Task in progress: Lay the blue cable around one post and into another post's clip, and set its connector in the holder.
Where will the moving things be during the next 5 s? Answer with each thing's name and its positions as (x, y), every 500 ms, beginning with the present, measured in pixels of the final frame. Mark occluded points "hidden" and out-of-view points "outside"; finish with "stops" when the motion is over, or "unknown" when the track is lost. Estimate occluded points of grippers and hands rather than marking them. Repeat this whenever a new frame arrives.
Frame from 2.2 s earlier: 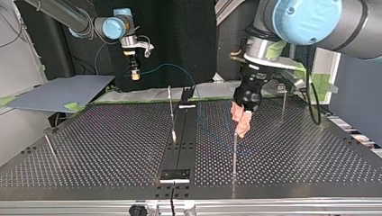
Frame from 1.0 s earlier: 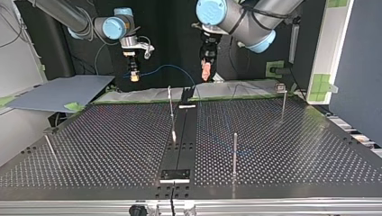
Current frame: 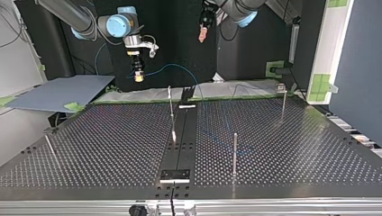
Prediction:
robot's left gripper: (203, 30) (196, 38) (187, 48) (182, 58) (173, 63) (175, 62) (177, 69) (181, 71) (183, 72) (179, 75) (179, 76)
robot's right gripper: (140, 77) (141, 77) (142, 77) (144, 78) (144, 79) (144, 79) (144, 79) (144, 79) (143, 80) (137, 83) (139, 85)

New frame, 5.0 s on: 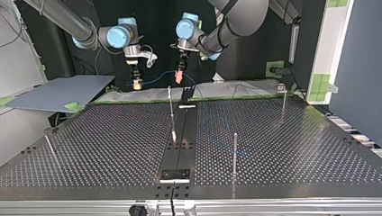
robot's left gripper: (179, 76) (180, 81) (181, 86) (181, 90) (182, 92) (183, 96) (185, 98) (186, 103) (187, 102) (186, 95) (183, 89)
robot's right gripper: (139, 85) (134, 90) (130, 91) (130, 90) (126, 94) (125, 93) (125, 93) (123, 97) stops

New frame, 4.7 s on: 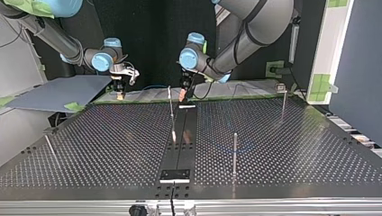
robot's left gripper: (184, 92) (184, 84) (183, 79) (187, 79) (190, 80) (190, 80) (189, 81) (188, 84) (188, 83) (188, 83) (191, 85)

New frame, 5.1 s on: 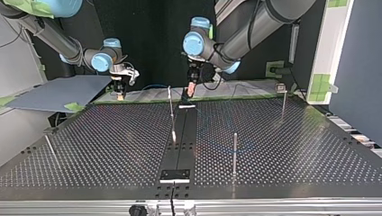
robot's left gripper: (192, 86) (199, 80) (206, 84) (218, 101) (238, 119) (256, 130) (250, 133) (251, 139) (253, 145) (254, 146) (250, 145)

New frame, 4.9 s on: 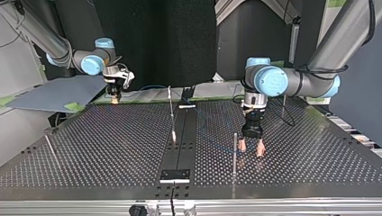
blue cable: (204, 118) (202, 118) (199, 118) (194, 118) (190, 117) stops
robot's left gripper: (251, 145) (249, 144) (248, 144) (247, 144) (243, 143) (242, 143) (242, 142) stops
robot's right gripper: (117, 99) (112, 101) (102, 108) (79, 118) (49, 120) (44, 112) (48, 116) (47, 121) (45, 121) (47, 124) (49, 126)

